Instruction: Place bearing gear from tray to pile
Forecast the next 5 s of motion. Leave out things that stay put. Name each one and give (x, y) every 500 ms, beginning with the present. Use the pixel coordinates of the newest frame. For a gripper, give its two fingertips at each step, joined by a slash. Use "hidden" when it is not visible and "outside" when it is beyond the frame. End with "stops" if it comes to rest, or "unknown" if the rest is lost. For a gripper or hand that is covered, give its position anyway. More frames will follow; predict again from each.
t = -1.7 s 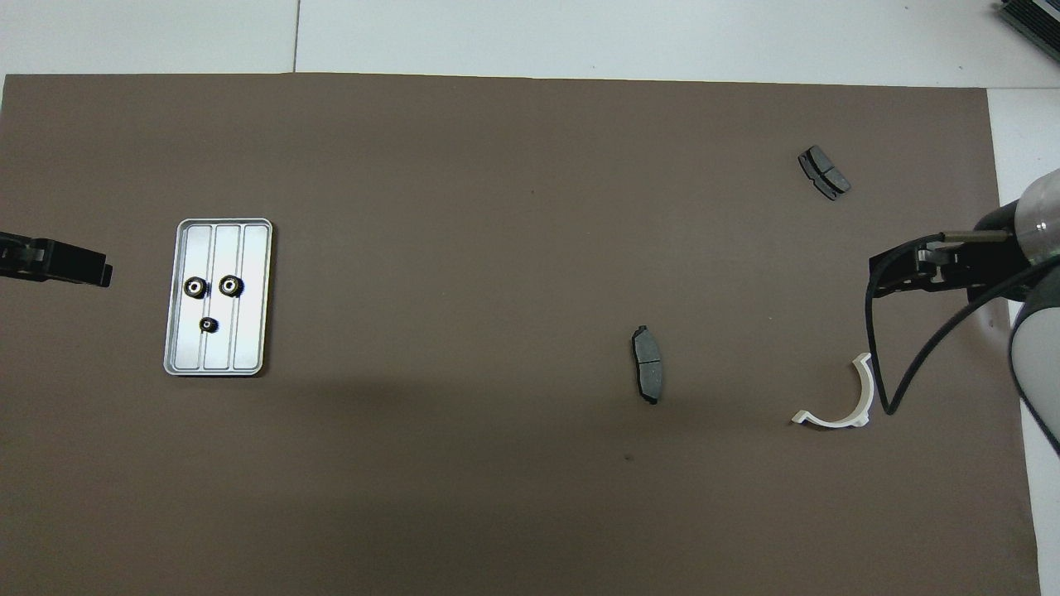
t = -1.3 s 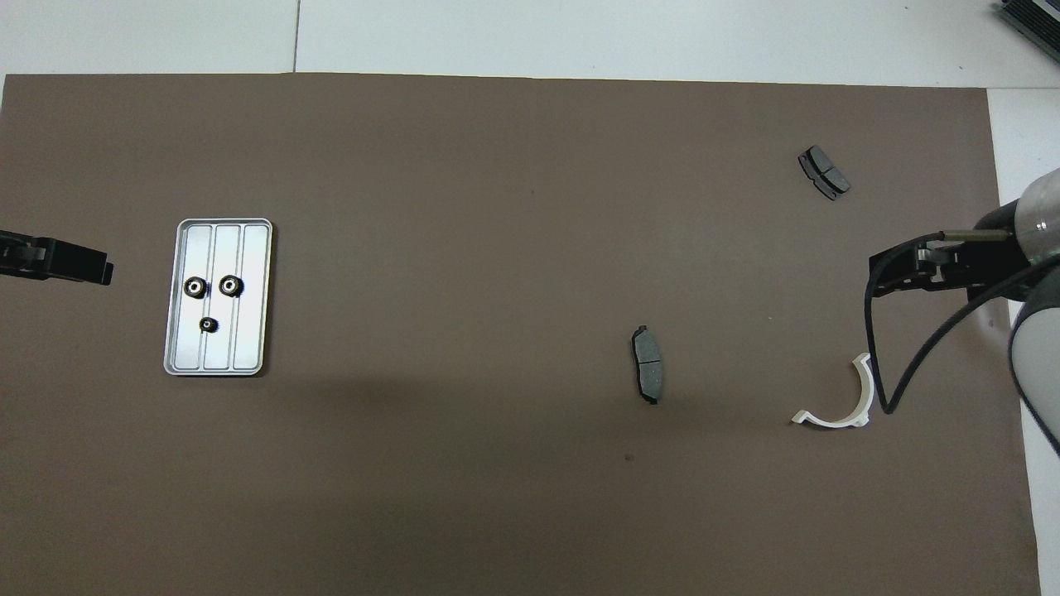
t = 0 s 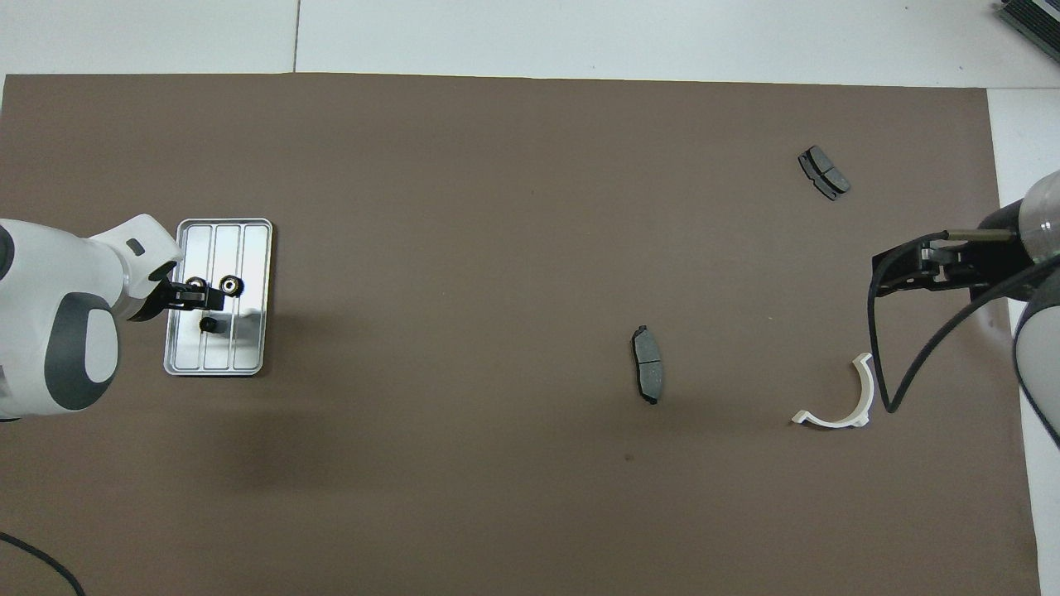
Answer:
small black bearing gear: (209, 324) (209, 324) (209, 324) (210, 324) (225, 317) (283, 293) hidden hidden hidden (500, 344) (500, 344)
robot's left gripper: (215, 300)/(165, 297) (225, 312)/(185, 309) (226, 317)/(193, 315) (219, 316)/(204, 315) (215, 308)/(199, 307) (331, 291)/(315, 294) (461, 317)/(446, 321) (508, 332)/(493, 335) (512, 311)/(464, 321) (350, 248)/(302, 260) (235, 257)/(187, 263)
robot's right gripper: (973, 291)/(881, 286) (973, 291)/(881, 285) (973, 291)/(881, 286) (974, 291)/(882, 286) (977, 290)/(885, 284) (979, 288)/(887, 281) (976, 280)/(885, 273) (953, 269)/(866, 263) (853, 259)/(775, 255) (723, 263)/(654, 255) (623, 278)/(559, 267)

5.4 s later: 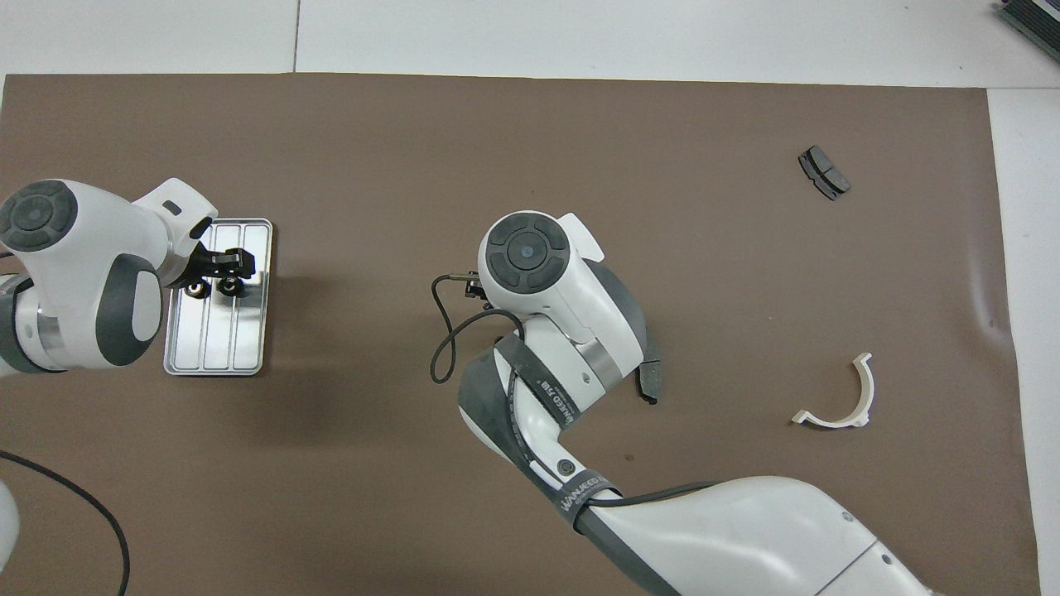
black bearing gear: (230, 285) (230, 285) (230, 284) (229, 268) (335, 272) (412, 276) hidden hidden (510, 341) stops
robot's left gripper: (244, 269)/(199, 274) (248, 274)/(209, 279) (243, 274)/(221, 276) (238, 255)/(216, 258) (329, 246)/(307, 253) (458, 281)/(437, 287) (519, 325)/(496, 328) (528, 316)/(469, 324) (367, 234)/(310, 256) (240, 246)/(179, 255) (216, 265)/(157, 269)
robot's right gripper: (558, 303)/(498, 293) (535, 314)/(482, 307) (527, 334)/(487, 330) (513, 341)/(485, 337) (529, 324)/(515, 321) (645, 280)/(630, 278) (741, 251)/(727, 251) (761, 232)/(747, 230) (767, 218)/(732, 214) (739, 226)/(680, 220) (640, 261)/(580, 256)

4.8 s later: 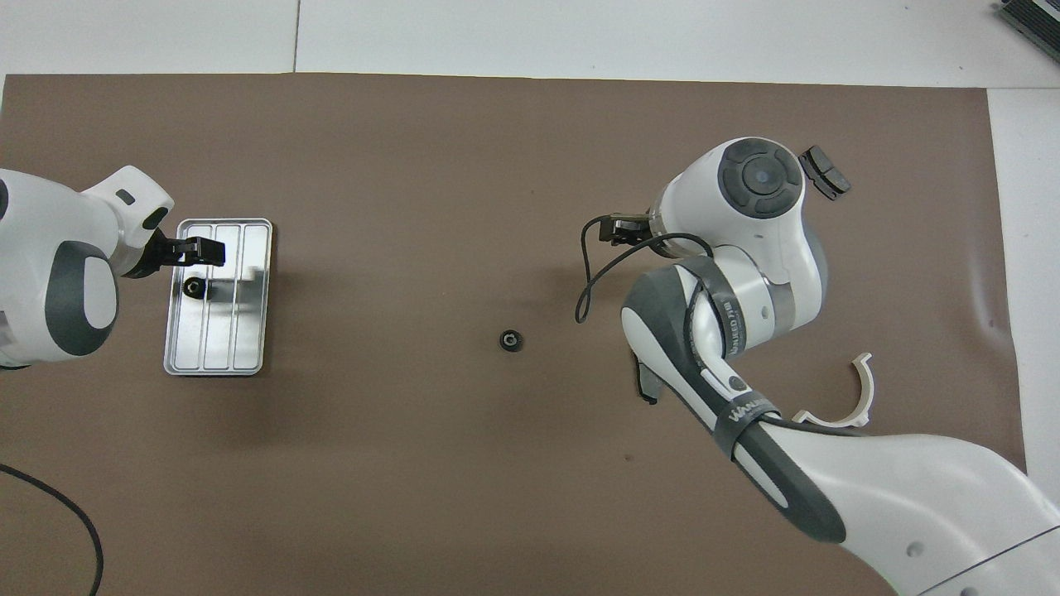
black bearing gear: (195, 286) (195, 286) (200, 288) (200, 279) (285, 275) (394, 282) hidden hidden (515, 339) stops
robot's left gripper: (215, 257)/(155, 262) (219, 270)/(167, 274) (213, 275)/(188, 277) (210, 272)/(189, 273) (270, 250)/(249, 254) (411, 266)/(390, 274) (505, 301)/(483, 305) (535, 316)/(488, 323) (458, 237)/(394, 258) (283, 217)/(209, 231) (156, 234)/(71, 246)
robot's right gripper: (675, 246)/(616, 240) (581, 295)/(521, 290) (543, 319)/(486, 317) (538, 329)/(496, 327) (525, 336)/(504, 335) (565, 314)/(544, 312) (673, 296)/(651, 296) (757, 298)/(735, 299) (810, 295)/(789, 297) (849, 295)/(825, 296) (809, 279)/(750, 280)

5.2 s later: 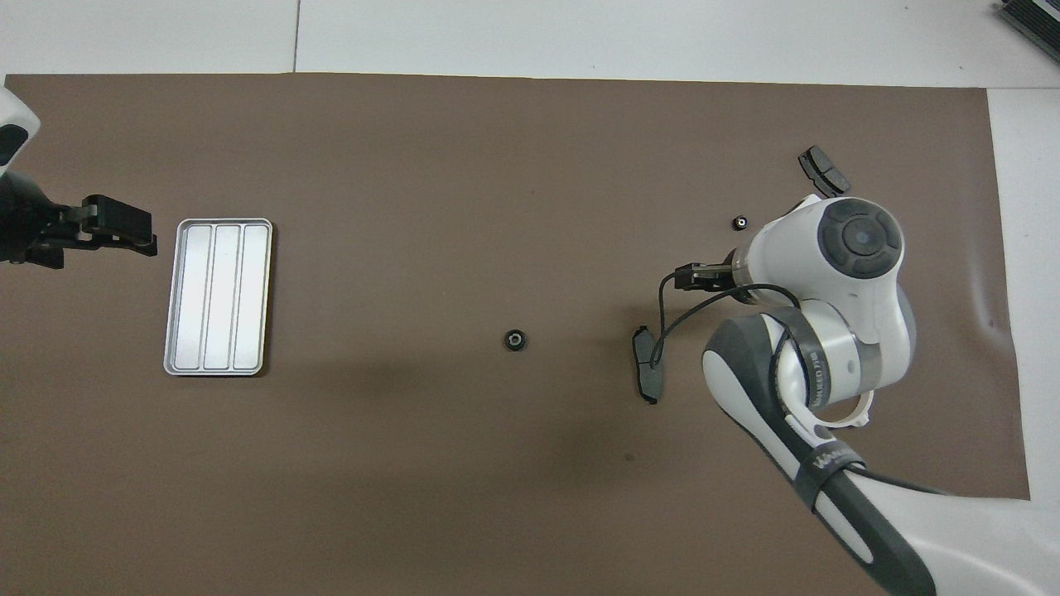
black bearing gear: (515, 339) (515, 339) hidden hidden hidden hidden hidden hidden (739, 334) stops
robot's left gripper: (147, 243)/(58, 256) (165, 281)/(78, 292) (167, 285)/(80, 294) (169, 259)/(82, 265) (160, 256)/(71, 258) (164, 260)/(76, 263) stops
robot's right gripper: (756, 284)/(696, 282) (649, 308)/(588, 301) (567, 327)/(508, 321) (535, 341)/(484, 337) (527, 338)/(504, 336) (589, 303)/(567, 298) (697, 314)/(675, 311) (754, 331)/(732, 329) (791, 318)/(733, 312) (840, 276)/(772, 266) (908, 251)/(825, 237)

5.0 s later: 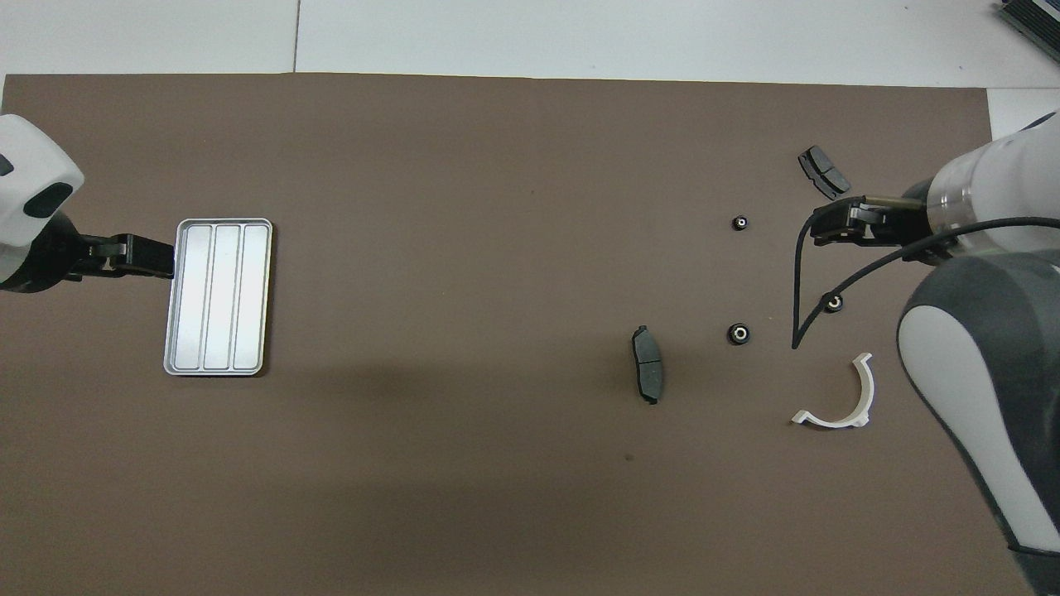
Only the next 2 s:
robot's left gripper: (164, 266)/(77, 269) (163, 266)/(75, 269) (160, 266)/(73, 270) (123, 266)/(35, 274) (121, 270)/(31, 279)
robot's right gripper: (905, 250)/(823, 236) (954, 283)/(864, 270) (947, 289)/(856, 278) stops

